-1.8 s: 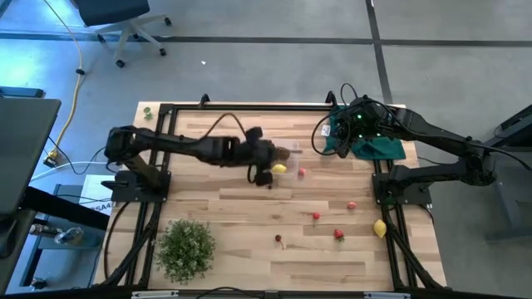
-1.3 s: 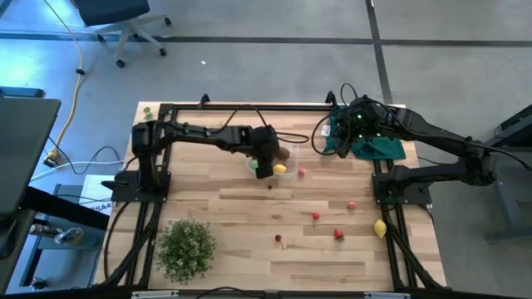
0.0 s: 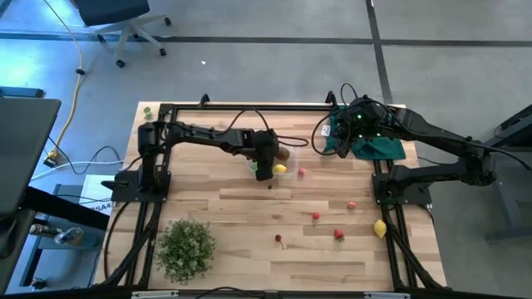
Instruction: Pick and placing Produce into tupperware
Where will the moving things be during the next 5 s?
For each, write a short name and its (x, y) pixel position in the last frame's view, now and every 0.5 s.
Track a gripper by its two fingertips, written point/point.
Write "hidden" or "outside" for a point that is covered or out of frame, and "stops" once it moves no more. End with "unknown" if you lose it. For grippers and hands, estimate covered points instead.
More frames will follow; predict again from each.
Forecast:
robot's left gripper: (270, 158)/(271, 163) (270, 157)/(271, 165) (274, 149)/(275, 158) (268, 158)/(269, 167) (263, 182)/(266, 191) (267, 186)/(270, 194) stops

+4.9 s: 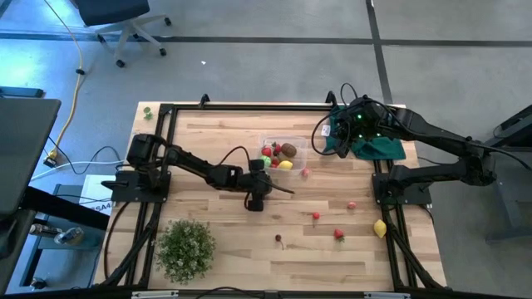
robot's left gripper: (270, 182)/(270, 191) (270, 182)/(270, 191) (272, 184)/(271, 193) (270, 188)/(270, 197) (270, 192)/(270, 201) (268, 192)/(268, 201) (268, 193)/(268, 198) (268, 194)/(268, 198) (273, 184)/(273, 188) (279, 138)/(280, 142) (278, 149)/(279, 152)

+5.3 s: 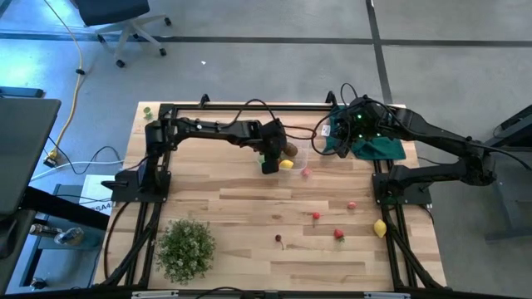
robot's left gripper: (279, 153)/(279, 156) (278, 154)/(278, 157) (278, 154)/(278, 160) (279, 148)/(280, 155) (277, 163)/(276, 170) (279, 208)/(276, 215) (285, 225)/(282, 232) (286, 234)/(282, 240) (281, 234)/(277, 240) stops

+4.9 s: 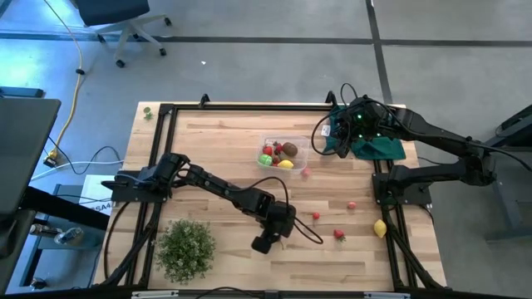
robot's left gripper: (281, 235)/(277, 242) (281, 234)/(277, 243) (282, 235)/(278, 244) (281, 236)/(277, 244) (282, 234)/(277, 243) (281, 234)/(277, 242) (282, 235)/(277, 243) (281, 234)/(277, 243) (279, 235)/(277, 241) (279, 235)/(277, 240) (286, 226)/(284, 231)

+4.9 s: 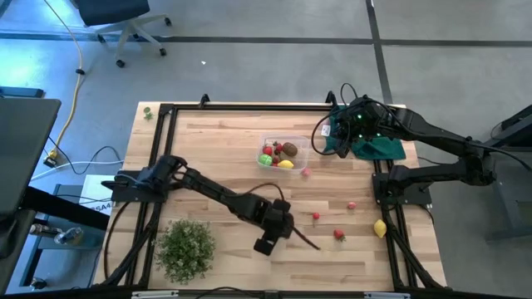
robot's left gripper: (283, 230)/(281, 235) (293, 189)/(292, 195) (290, 145)/(291, 151) (281, 147)/(281, 152) (279, 154)/(279, 159) (280, 153)/(280, 159) (282, 149)/(281, 158) (277, 130)/(277, 137) (253, 128)/(253, 135) (245, 132)/(245, 139) (245, 132)/(245, 138)

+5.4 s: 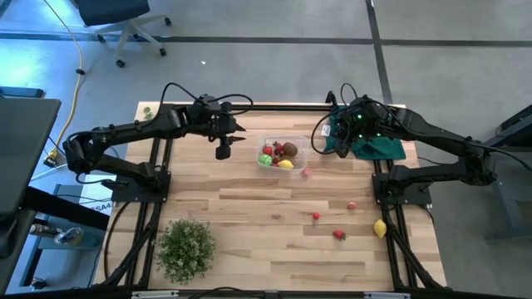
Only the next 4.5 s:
robot's right gripper: (329, 134)/(329, 134) (329, 134)/(329, 134) (315, 130)/(315, 130) (325, 154)/(325, 154) (321, 169)/(322, 169) (315, 172)/(315, 171) (310, 175)/(312, 167) (305, 176)/(308, 168) stops

